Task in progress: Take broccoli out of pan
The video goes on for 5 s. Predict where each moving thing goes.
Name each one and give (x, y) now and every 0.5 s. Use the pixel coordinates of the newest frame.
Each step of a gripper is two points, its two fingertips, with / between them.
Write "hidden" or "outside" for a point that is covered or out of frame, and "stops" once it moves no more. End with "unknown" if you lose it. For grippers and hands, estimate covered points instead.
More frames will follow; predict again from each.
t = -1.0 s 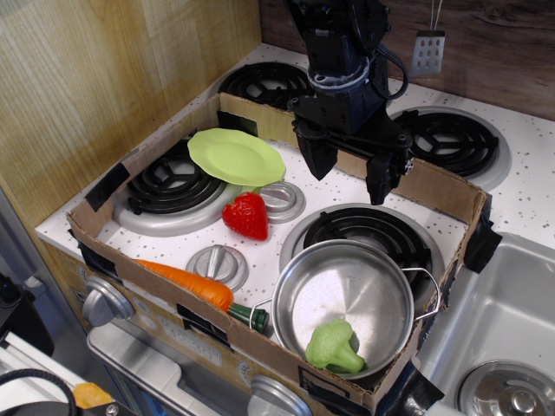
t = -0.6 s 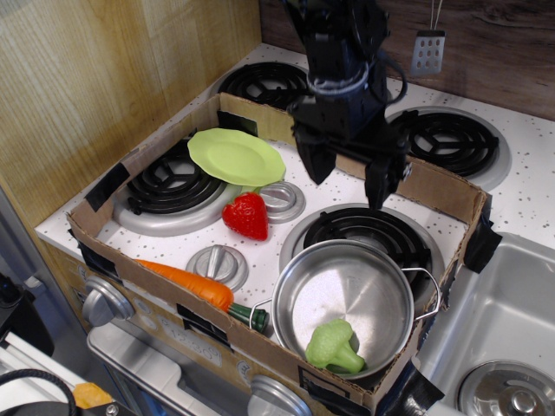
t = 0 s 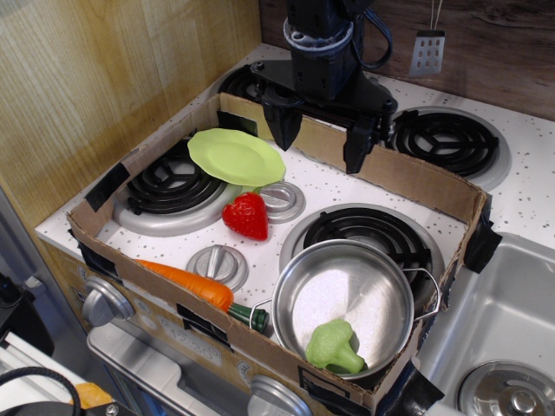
green toy broccoli: (334, 347) (334, 347) (334, 347) (334, 347) (336, 347) (348, 344) (341, 315) (320, 238) (214, 179) (181, 155) (161, 169)
black robot gripper: (284, 149)/(352, 172) (286, 204)/(365, 220) (278, 273)/(362, 289) (286, 322)/(367, 333) (300, 336)/(384, 346) (318, 340)/(381, 347) (312, 313)/(367, 319) (290, 237)/(344, 243) (197, 173)/(237, 186) (174, 149)/(201, 165) (154, 161)/(182, 179)

